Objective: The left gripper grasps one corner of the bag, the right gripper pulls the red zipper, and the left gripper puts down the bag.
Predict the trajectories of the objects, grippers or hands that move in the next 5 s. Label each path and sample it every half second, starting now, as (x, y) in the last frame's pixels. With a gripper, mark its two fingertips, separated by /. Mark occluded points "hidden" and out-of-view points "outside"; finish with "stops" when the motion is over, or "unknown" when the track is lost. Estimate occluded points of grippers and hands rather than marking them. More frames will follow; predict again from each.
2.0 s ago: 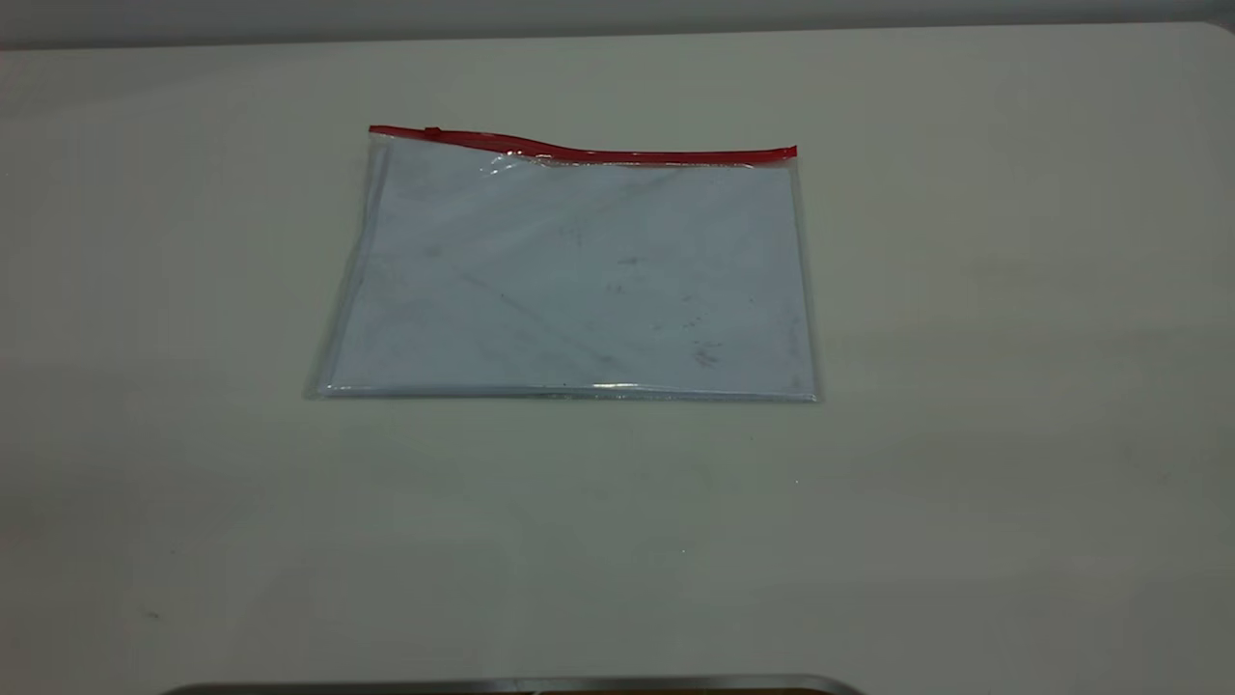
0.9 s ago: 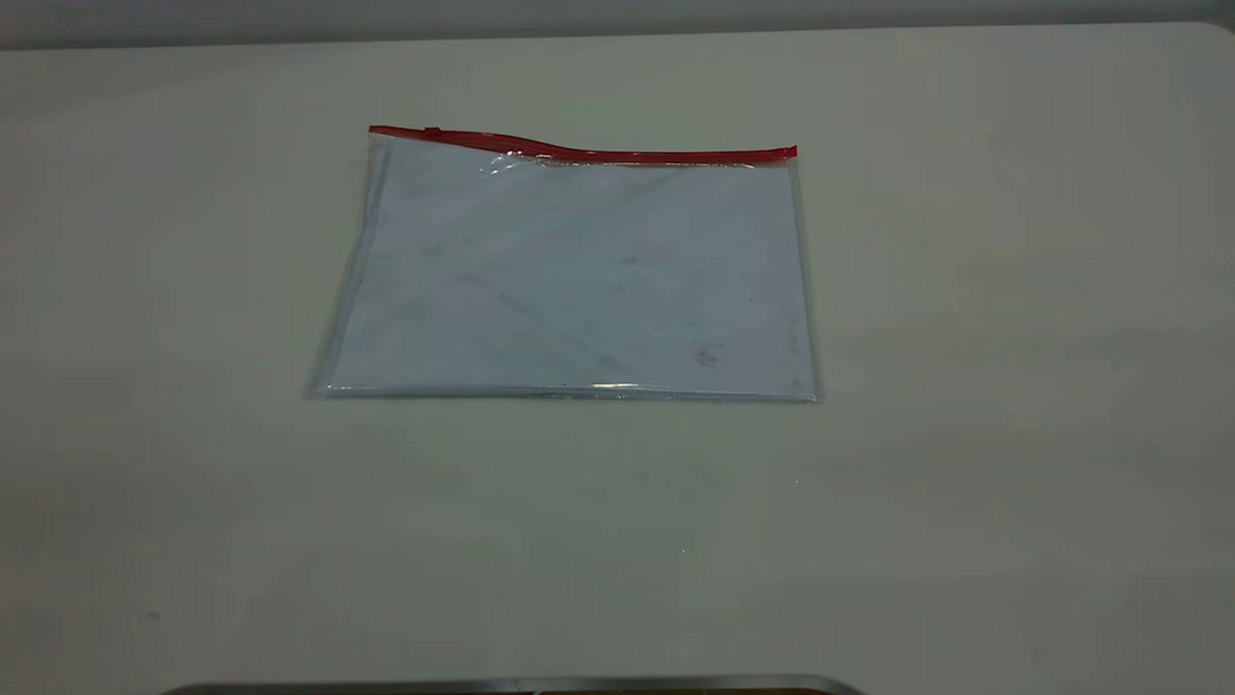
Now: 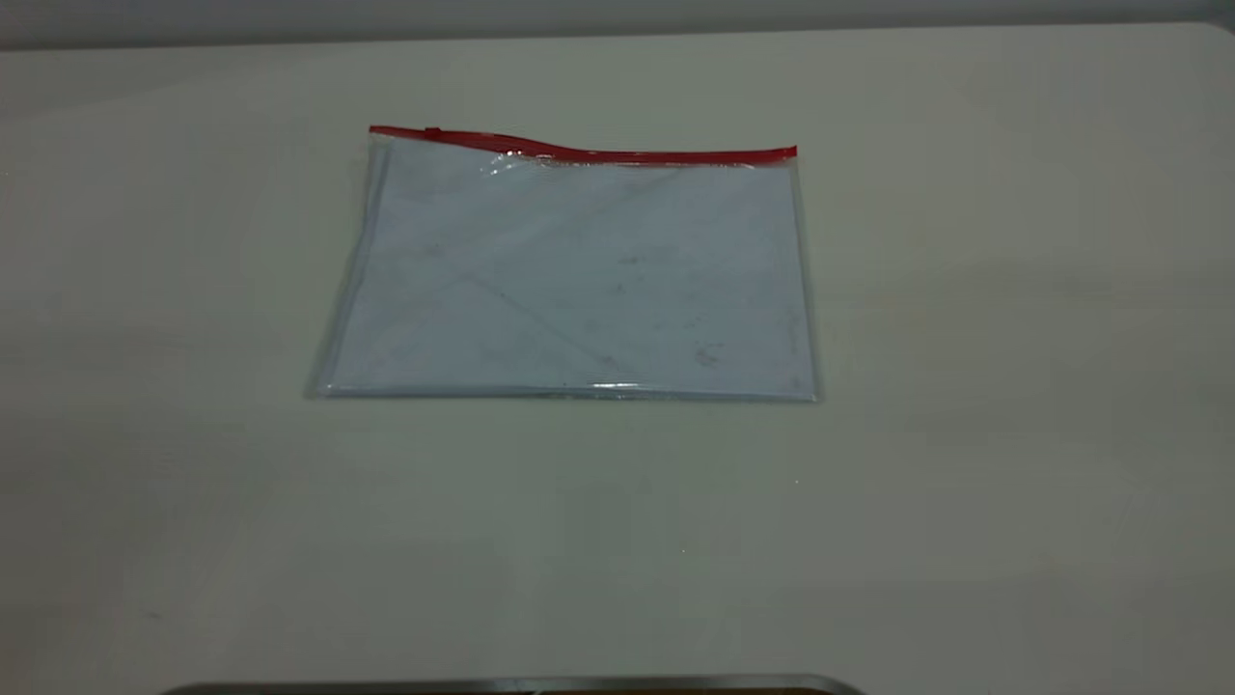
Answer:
clear plastic bag with red zipper: (575, 272) (575, 272) (575, 272) (575, 272) (575, 272) (575, 272) (574, 267) (572, 261) (582, 268) (616, 301) (640, 325)
robot's left gripper: outside outside outside (108, 77)/(166, 85) (324, 125)/(358, 121) (362, 169)/(399, 160) (400, 183)/(429, 170) (415, 161)/(417, 160) (439, 153)/(439, 156) (489, 167)/(488, 171) (522, 178)/(521, 181)
robot's right gripper: outside outside outside outside (733, 17)/(776, 15) (733, 17)/(776, 15) (738, 14)/(782, 12) (716, 13)/(756, 7) (615, 61)/(637, 52) (550, 115)/(570, 108) (542, 99)/(565, 94)

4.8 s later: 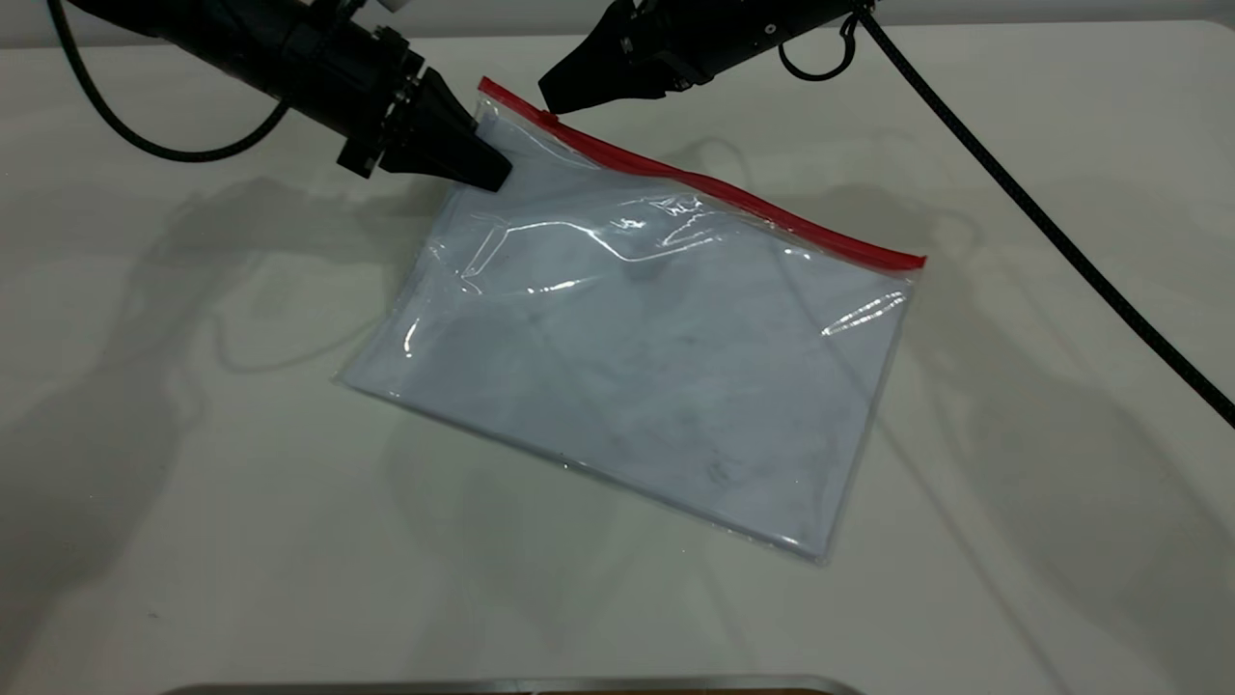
clear plastic bag with red zipper: (639, 324) (641, 325) (644, 326) (646, 326) (595, 289) (560, 258) (542, 231) (546, 251) (572, 314) (587, 352) (589, 357)
robot's left gripper: (515, 176)/(514, 179) (522, 178)/(521, 181) (522, 178)/(521, 181) (525, 167)/(524, 170) (511, 68)/(511, 71) (503, 29)/(503, 31) outside outside (501, 143)/(507, 143) outside outside
robot's right gripper: (543, 100)/(565, 94) (546, 127)/(568, 123) (529, 131)/(551, 126) (541, 130)/(543, 130) (584, 92)/(585, 92) (615, 109)/(617, 109) (753, 233)/(755, 232) (803, 262)/(806, 261) outside outside outside

